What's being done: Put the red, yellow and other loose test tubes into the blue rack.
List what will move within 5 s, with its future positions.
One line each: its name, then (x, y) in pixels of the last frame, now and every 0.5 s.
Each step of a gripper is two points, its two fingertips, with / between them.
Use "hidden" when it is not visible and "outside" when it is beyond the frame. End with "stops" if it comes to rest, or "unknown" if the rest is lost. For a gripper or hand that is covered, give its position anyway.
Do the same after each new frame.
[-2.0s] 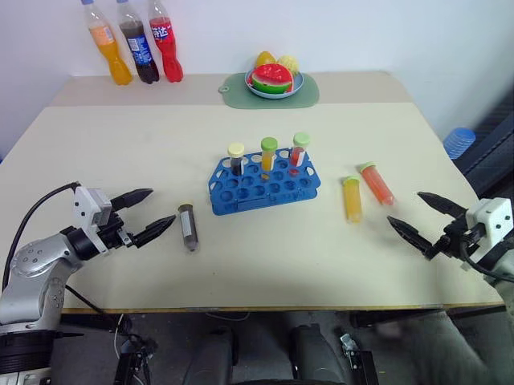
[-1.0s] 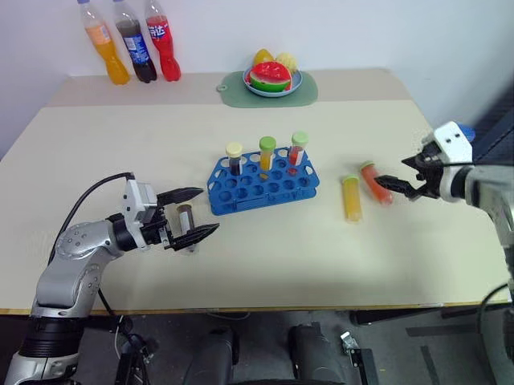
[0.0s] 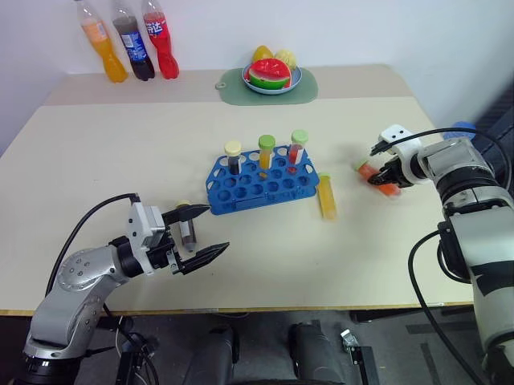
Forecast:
red test tube with green cap: (378, 179) (337, 162) (302, 154) (298, 156) (302, 158) (298, 161) (302, 172) (302, 172) (308, 172) stops
yellow test tube with green cap: (326, 197) (325, 197) (323, 197) (322, 198) (322, 198) (319, 197) (320, 197) (320, 197) (325, 198) (342, 194) (364, 165)
left gripper: (210, 207)/(230, 243) (213, 194)/(235, 226) (214, 186)/(236, 214) (213, 186)/(236, 216) (211, 185)/(237, 213) (214, 185)/(237, 215) (217, 185)/(240, 215) (225, 187)/(248, 216) (228, 195)/(250, 225) stops
right gripper: (367, 181)/(381, 171) (326, 162)/(343, 155) (290, 153)/(309, 148) (287, 153)/(305, 148) (293, 157)/(311, 152) (287, 160)/(306, 155) (296, 177)/(318, 159) (320, 191)/(341, 177) (308, 197)/(330, 189) (330, 196)/(341, 184) (353, 167)/(368, 159)

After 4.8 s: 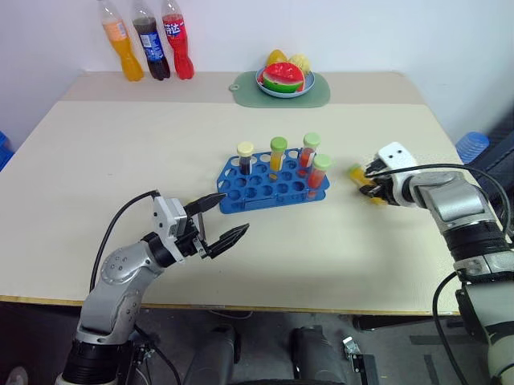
red test tube with green cap: (317, 176) (305, 172) (305, 172) (305, 172) (304, 171) (302, 171) (304, 172) (306, 173) (309, 173) (309, 173) (313, 174)
yellow test tube with green cap: (368, 185) (359, 141) (322, 149) (285, 157) (264, 163) (268, 173) (272, 179) (274, 179) (277, 179) stops
dark test tube with cream cap: (196, 225) (187, 226) (187, 226) (187, 226) (186, 227) (185, 228) (186, 227) (188, 227) (191, 227) (181, 216) (224, 187)
left gripper: (227, 194)/(250, 224) (230, 193)/(251, 222) (226, 195)/(248, 224) (222, 197)/(245, 227) (218, 198)/(242, 228) (213, 195)/(239, 224) (195, 194)/(207, 207) (185, 198)/(191, 201) (186, 213)/(198, 211) (175, 213)/(191, 210) (216, 181)/(234, 183)
right gripper: (359, 189)/(369, 176) (346, 142)/(367, 140) (310, 151)/(330, 148) (274, 160)/(294, 156) (253, 168)/(272, 162) (248, 176)/(277, 164) (273, 214)/(295, 187) (297, 244)/(307, 207) (298, 250)/(305, 208) (303, 251)/(309, 208) (311, 244)/(319, 203)

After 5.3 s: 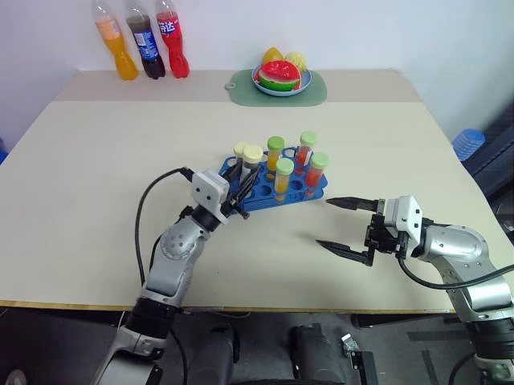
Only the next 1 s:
dark test tube with cream cap: (249, 170) (255, 184) (250, 188)
left gripper: (240, 162)/(260, 167) (247, 177)/(264, 182) (242, 182)/(270, 202)

